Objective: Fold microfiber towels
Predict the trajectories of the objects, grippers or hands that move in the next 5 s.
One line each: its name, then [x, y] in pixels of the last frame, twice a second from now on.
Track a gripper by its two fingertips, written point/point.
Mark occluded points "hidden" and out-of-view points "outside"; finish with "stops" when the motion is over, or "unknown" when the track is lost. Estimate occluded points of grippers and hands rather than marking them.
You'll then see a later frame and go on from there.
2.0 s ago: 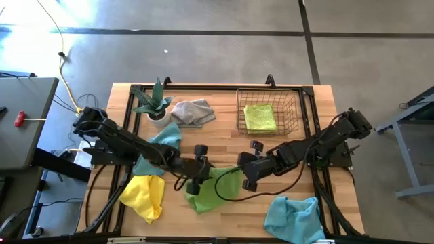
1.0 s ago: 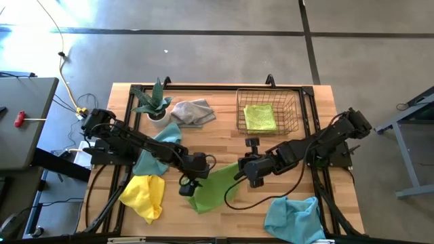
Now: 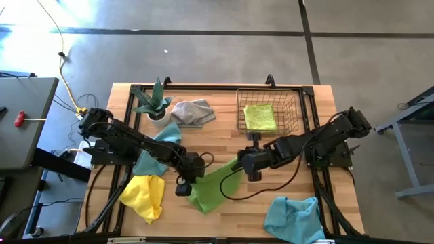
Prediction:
green microfiber towel: [214, 186] [210, 176] [219, 161] [221, 148] [220, 148] [214, 123] [214, 151] [213, 174] [213, 179] [213, 175] [212, 170]
robot's left gripper: [196, 183]/[196, 183] [193, 167]/[193, 167] [193, 151]/[193, 151] [194, 125]/[194, 125] [192, 130]/[192, 130] [185, 95]/[185, 95] [186, 162]/[186, 162] [187, 210]/[187, 210] [184, 190]/[184, 190] [186, 173]/[186, 173] [186, 158]/[186, 158]
robot's right gripper: [242, 155]/[242, 155] [239, 152]/[239, 152] [247, 148]/[247, 148] [248, 129]/[248, 129] [246, 144]/[246, 144] [251, 104]/[251, 104] [250, 163]/[250, 163] [247, 201]/[247, 201] [241, 185]/[241, 185] [239, 164]/[239, 164] [238, 151]/[238, 151]

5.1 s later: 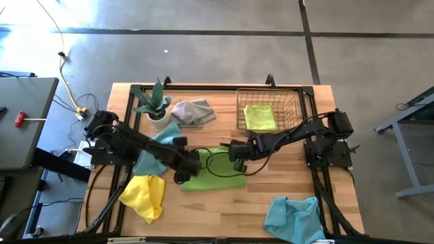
green microfiber towel: [212, 169] [212, 168] [212, 168] [214, 168] [215, 169] [216, 169] [217, 169] [220, 169] [234, 169] [247, 168] [243, 169]
robot's left gripper: [186, 158]/[186, 158] [187, 150]/[187, 155] [187, 165]/[185, 172] [187, 170]/[187, 175] [187, 175]/[187, 179] [189, 173]/[189, 177] [191, 173]/[191, 177] stops
robot's right gripper: [238, 151]/[238, 151] [241, 154]/[243, 149] [239, 165]/[240, 159] [249, 164]/[251, 157] [246, 164]/[249, 159] [242, 164]/[247, 160] [240, 165]/[244, 162] [245, 163]/[245, 163] [264, 163]/[264, 163] [267, 154]/[267, 154] [246, 166]/[246, 166]

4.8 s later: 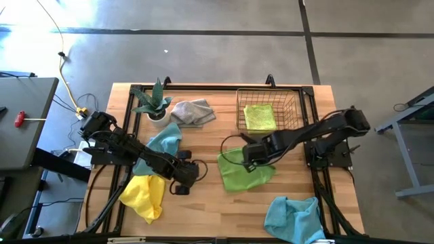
green microfiber towel: [245, 169] [240, 170] [238, 170] [237, 169] [238, 169] [236, 174] [233, 178] [232, 186] [227, 186] [228, 183] [230, 181]
robot's left gripper: [193, 172]/[192, 176] [193, 172]/[192, 176] [193, 172]/[192, 176] [193, 172]/[192, 176] [211, 176]/[209, 180] [229, 162]/[228, 166] [219, 169]/[218, 173] [220, 185]/[220, 189] [221, 177]/[219, 181] [213, 177]/[212, 181] [216, 180]/[216, 184]
robot's right gripper: [256, 160]/[256, 160] [237, 168]/[237, 168] [229, 170]/[229, 170] [224, 170]/[227, 167] [232, 182]/[237, 178] [240, 185]/[246, 182] [251, 176]/[256, 171] [253, 164]/[257, 160] [240, 197]/[245, 193] [246, 188]/[251, 183] [252, 171]/[256, 165]

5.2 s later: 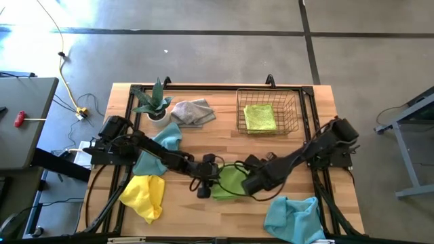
green microfiber towel: [230, 181] [230, 181] [231, 181] [232, 181] [232, 181] [231, 180] [231, 180] [229, 178] [238, 145] [244, 121] [247, 108]
robot's left gripper: [220, 179]/[219, 183] [217, 180]/[216, 184] [217, 178]/[217, 182] [217, 177]/[217, 181] [218, 176]/[218, 180] [222, 175]/[222, 180] [222, 173]/[223, 178] [221, 172]/[221, 177] [207, 171]/[207, 176] [202, 166]/[202, 171] [202, 164]/[202, 169]
robot's right gripper: [252, 174]/[257, 169] [246, 187]/[251, 185] [250, 188]/[253, 186] [248, 188]/[256, 185] [245, 181]/[252, 180] [241, 178]/[247, 177] [241, 177]/[244, 177] [243, 175]/[243, 175] [247, 152]/[247, 152] [241, 107]/[241, 107] [258, 102]/[258, 102]

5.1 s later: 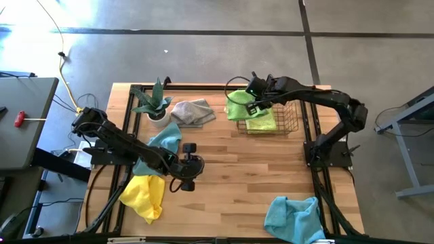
green microfiber towel: [248, 105] [258, 117] stops
blue microfiber towel: [294, 220] [294, 220] [294, 220] [294, 220] [294, 220] [294, 220] [294, 220] [283, 213] [241, 167] [231, 154] [233, 152]
robot's left gripper: [202, 164]/[202, 168] [203, 163]/[202, 168] [203, 162]/[202, 167] [203, 157]/[203, 162] [203, 156]/[204, 160] [203, 160]/[204, 165] [203, 163]/[203, 167] [203, 163]/[203, 167] [209, 164]/[209, 169] [212, 164]/[212, 169] [208, 165]/[208, 169]
robot's right gripper: [260, 104]/[260, 104] [269, 115]/[269, 115] [270, 114]/[273, 112] [271, 118]/[277, 113] [271, 175]/[276, 169] [290, 204]/[296, 200] [291, 202]/[296, 198] [272, 193]/[272, 193] [239, 150]/[239, 149] [229, 151]/[232, 145] [248, 174]/[248, 168]

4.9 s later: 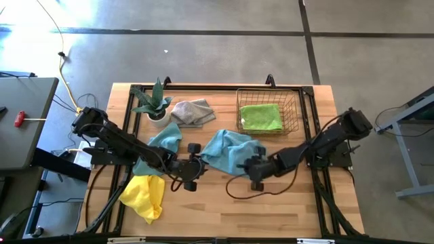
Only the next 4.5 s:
robot's left gripper: [208, 165]/[208, 169] [209, 165]/[208, 170] [209, 165]/[208, 170] [209, 166]/[208, 171] [214, 174]/[213, 179] [225, 173]/[224, 178] [225, 169]/[225, 173] [225, 168]/[225, 172] [222, 168]/[222, 172] [216, 163]/[216, 168]
robot's right gripper: [246, 173]/[247, 166] [249, 178]/[250, 172] [249, 178]/[250, 172] [248, 175]/[248, 175] [234, 183]/[234, 183] [226, 180]/[226, 180] [229, 175]/[229, 175] [228, 172]/[228, 172] [228, 172]/[228, 172] [232, 170]/[232, 170]

